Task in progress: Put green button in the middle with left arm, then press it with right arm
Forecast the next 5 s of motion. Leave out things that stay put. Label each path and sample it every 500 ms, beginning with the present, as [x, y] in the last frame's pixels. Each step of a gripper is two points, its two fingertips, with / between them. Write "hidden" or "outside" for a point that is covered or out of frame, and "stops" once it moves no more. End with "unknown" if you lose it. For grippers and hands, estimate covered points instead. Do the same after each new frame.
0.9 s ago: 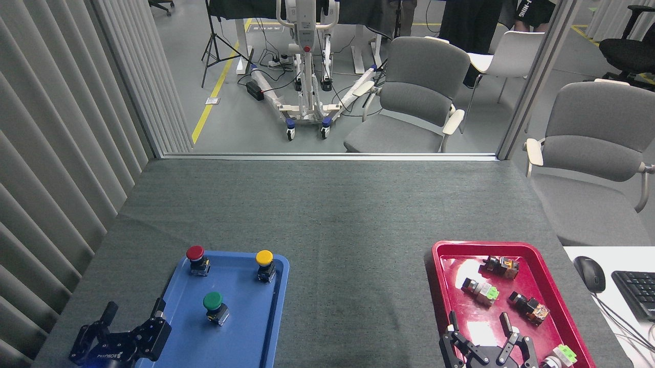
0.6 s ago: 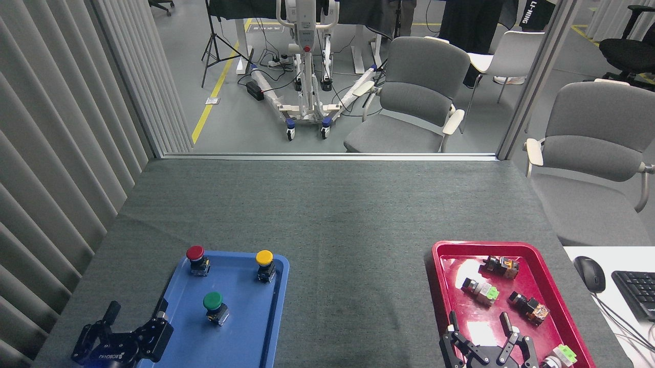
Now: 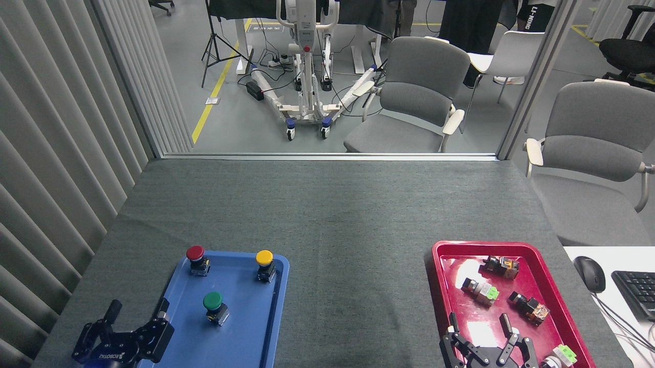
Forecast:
green push button: [215, 309] [215, 309] [215, 309] [215, 309] [215, 309] [215, 309] [215, 309] [215, 309] [219, 303] [283, 299] [349, 309]
robot's left gripper: [119, 299]/[163, 297] [125, 299]/[168, 299] [126, 300]/[169, 300] [126, 300]/[169, 300] [127, 301]/[169, 301] [165, 300]/[204, 310] [185, 303]/[221, 314] [196, 297]/[226, 307] [216, 297]/[216, 297] [290, 283]/[290, 283] [357, 299]/[357, 299]
robot's right gripper: [500, 314]/[453, 313] [499, 314]/[452, 313] [498, 314]/[451, 313] [497, 314]/[451, 313] [498, 313]/[451, 312] [499, 313]/[452, 311] [492, 314]/[446, 314] [487, 311]/[441, 310] stops

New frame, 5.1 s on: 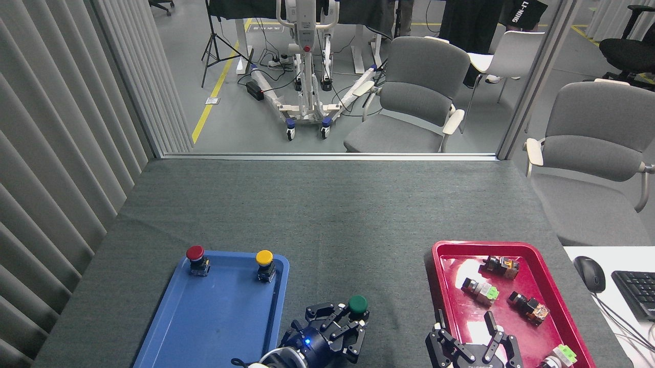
green push button: [357, 313] [369, 322] [369, 322] [369, 322] [369, 322] hidden [369, 322] stops
robot's left gripper: [362, 303]/[362, 303] [356, 299]/[387, 326] [292, 289]/[327, 309] [184, 303]/[225, 309] [161, 301]/[204, 304] [130, 301]/[176, 299] stops
robot's right gripper: [485, 312]/[439, 310] [482, 308]/[437, 307] [460, 296]/[443, 296] [394, 286]/[394, 286] [370, 297]/[370, 297] [369, 306]/[366, 307] [412, 288]/[373, 293] [474, 307]/[432, 304] [485, 310]/[442, 307] [497, 305]/[450, 304] [489, 313]/[443, 313]

